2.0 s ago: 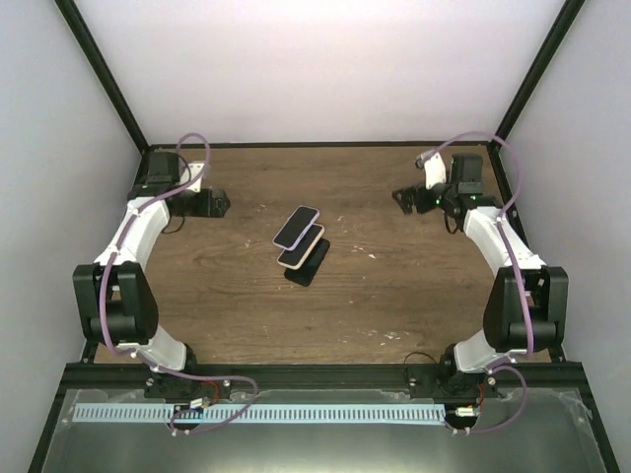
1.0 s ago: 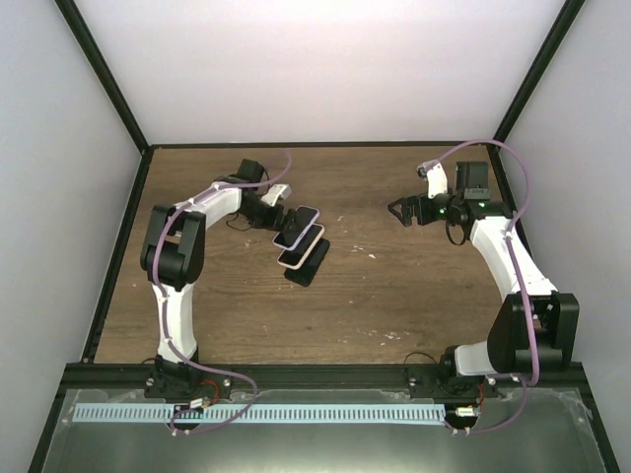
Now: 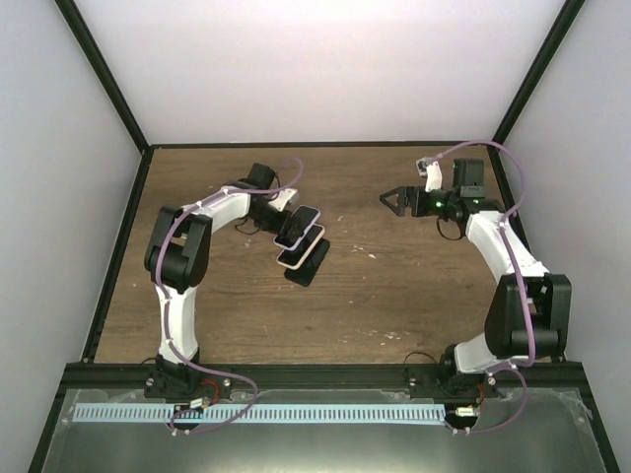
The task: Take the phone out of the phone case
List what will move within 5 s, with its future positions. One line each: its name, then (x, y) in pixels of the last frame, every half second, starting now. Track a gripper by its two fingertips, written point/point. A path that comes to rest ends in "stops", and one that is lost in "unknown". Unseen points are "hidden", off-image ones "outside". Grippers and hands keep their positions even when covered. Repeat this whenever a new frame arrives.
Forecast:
lavender phone case: (297, 228) (298, 228) (298, 228) (299, 223) (313, 211) (344, 206) (348, 209) (349, 204) (350, 197) (349, 199) (346, 203)
black phone with reddish edges: (297, 228) (298, 228) (298, 228) (299, 222) (313, 211) (344, 206) (348, 209) (349, 204) (350, 197) (349, 199) (346, 203)
robot's left gripper: (283, 229)/(301, 235) (280, 218)/(304, 227) (284, 227)/(308, 235) (288, 224)/(308, 232) (299, 201)/(321, 212) (330, 200)/(351, 217) (333, 198)/(354, 216) (323, 185)/(350, 209) (304, 206)/(319, 223) (306, 215)/(317, 228) (307, 215)/(316, 226)
robot's right gripper: (383, 197)/(407, 196) (378, 186)/(399, 193) (379, 186)/(400, 192) (378, 186)/(399, 193) (368, 180)/(382, 191) (354, 179)/(362, 186) (355, 192)/(358, 195) (357, 188)/(359, 188) (364, 178)/(363, 177) (359, 190)/(358, 189) (357, 190)/(356, 189)

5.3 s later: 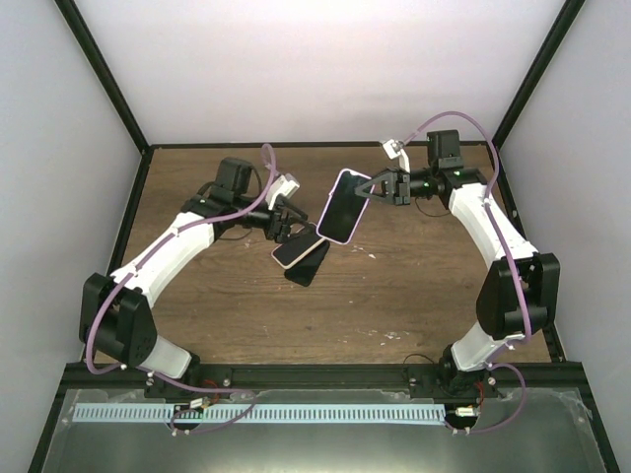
lavender phone case: (344, 206) (344, 205) (344, 203) (344, 204) (343, 204) (342, 202) (341, 199) (340, 198) (338, 196) (333, 195) (322, 190)
black phone with reddish edges: (344, 206) (344, 205) (344, 203) (344, 204) (343, 204) (342, 202) (341, 199) (340, 198) (338, 196) (333, 195) (323, 189)
robot's left gripper: (308, 219)/(316, 232) (311, 222)/(316, 236) (311, 221)/(317, 231) (311, 215)/(318, 225) (290, 203)/(301, 218) (306, 213)/(310, 227) (308, 211)/(312, 223) (309, 209)/(314, 217) (325, 206)/(327, 211) (326, 206)/(326, 207) (315, 207)/(316, 207)
robot's right gripper: (356, 191)/(355, 190) (356, 190)/(355, 190) (356, 190)/(355, 189) (356, 190)/(356, 189) (356, 188)/(355, 187) (355, 184)/(354, 182) (354, 185)/(353, 184) (351, 184)/(350, 182) (349, 184)/(348, 182) (343, 180)/(342, 179) (339, 178)/(334, 176)

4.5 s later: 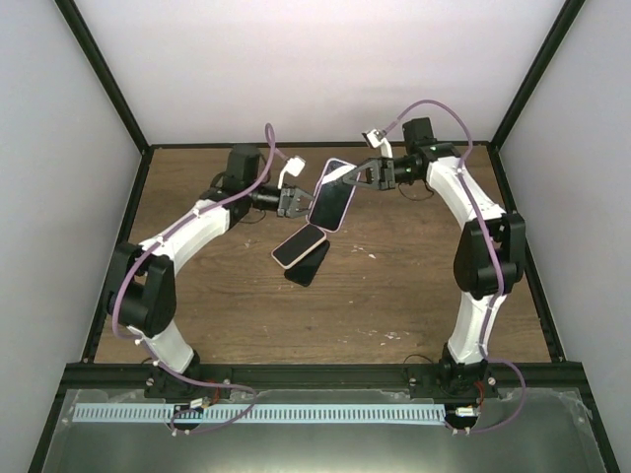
lavender phone case: (333, 195) (323, 190) (312, 185) (302, 182) (297, 181) stops
black phone with reddish edges: (333, 195) (323, 189) (313, 183) (302, 180) (297, 180) (295, 181) (294, 179) (293, 179) (295, 179) (305, 162) (327, 151)
robot's left gripper: (325, 206)/(325, 207) (315, 207)/(315, 206) (303, 199)/(304, 198) (296, 191)/(297, 190) (295, 192)/(295, 190) (294, 191)/(295, 190) (292, 188)/(293, 187) (290, 183)/(291, 182) (291, 189)/(292, 188) stops
robot's right gripper: (342, 180)/(341, 180) (339, 178)/(334, 175) (336, 161)/(350, 144) (305, 181)/(320, 161) (289, 195)/(302, 174) (293, 200)/(302, 184) (293, 193)/(299, 181) (290, 184)/(293, 179) (297, 180)/(299, 178) (305, 160)/(307, 158) (326, 153)/(328, 151)

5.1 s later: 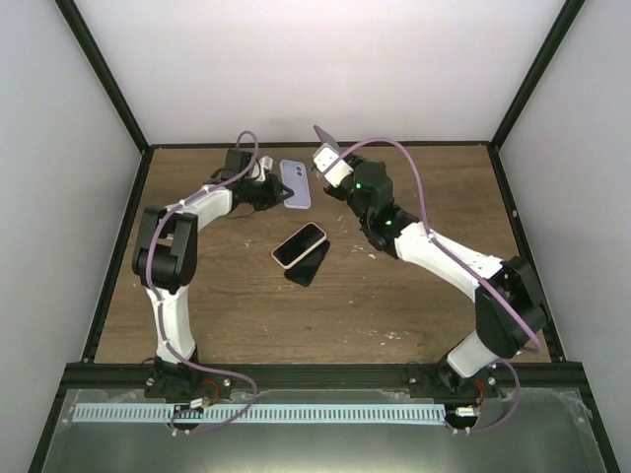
lavender phone case: (295, 184) (298, 194) stops
black phone with reddish edges: (332, 151) (340, 155) (343, 158) (341, 155) (337, 147) (313, 156) (309, 154) (307, 152) (291, 146) (299, 137) (308, 148)
robot's left gripper: (291, 195)/(292, 194) (293, 204)/(295, 203) (286, 207)/(299, 199) (268, 202)/(293, 190) (269, 156)/(288, 140) (286, 156)/(295, 140) (301, 157)/(303, 152) (303, 157)/(304, 156) (286, 153)/(286, 152) (294, 144)/(294, 143) (312, 150)/(313, 150)
robot's right gripper: (331, 153)/(333, 151) (340, 154)/(343, 152) (342, 161)/(344, 159) (341, 153)/(343, 151) (333, 156)/(334, 154) (308, 173)/(308, 171) (306, 171)/(307, 169) (306, 177)/(315, 162) (317, 172)/(341, 136) (329, 169)/(338, 162) (328, 161)/(329, 161)

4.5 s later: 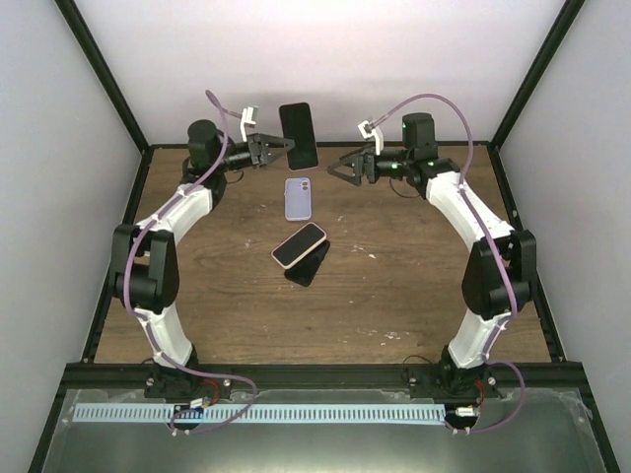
black phone with reddish edges: (299, 136) (307, 148) (316, 159) (324, 171) (327, 184) (326, 192) (324, 196) stops
robot's left gripper: (293, 144)/(294, 143) (312, 150)/(312, 150) (298, 151)/(302, 146) (238, 152)/(261, 149) (202, 173)/(234, 171) (198, 176)/(232, 175) (199, 180)/(232, 179) (202, 182)/(234, 180) (226, 189)/(257, 193) (268, 229)/(290, 235) (284, 242)/(304, 250)
robot's right gripper: (329, 170)/(339, 161) (328, 161)/(329, 161) (328, 162)/(329, 162) (332, 189)/(333, 189) (334, 194)/(335, 195) (333, 201)/(335, 202) (328, 204)/(331, 206) (318, 201)/(329, 208) (313, 200)/(335, 204) (327, 200)/(349, 199) (343, 203)/(364, 203)

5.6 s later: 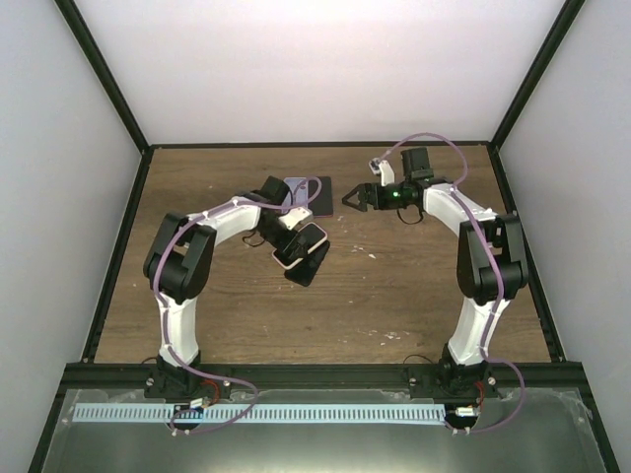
phone in pale pink case: (300, 245) (307, 236) (314, 228) (314, 228) (314, 228) (315, 227) (316, 225) (319, 207) (329, 198) stops
robot's left gripper: (288, 243)/(305, 256) (288, 232)/(307, 245) (295, 199)/(308, 206) (291, 220)/(315, 236) (289, 230)/(310, 243) (294, 231)/(315, 246) (297, 230)/(314, 243) (298, 211)/(318, 224) (308, 207)/(330, 219) (314, 202)/(336, 215) (310, 206)/(332, 221)
robot's right gripper: (345, 201)/(366, 200) (343, 201)/(360, 204) (331, 188)/(342, 193) (339, 190)/(352, 195) (344, 192)/(358, 198) (345, 192)/(359, 198) (345, 192)/(359, 198) (345, 195)/(359, 203) (343, 190)/(350, 199) (341, 191)/(345, 195) (341, 187)/(344, 193)

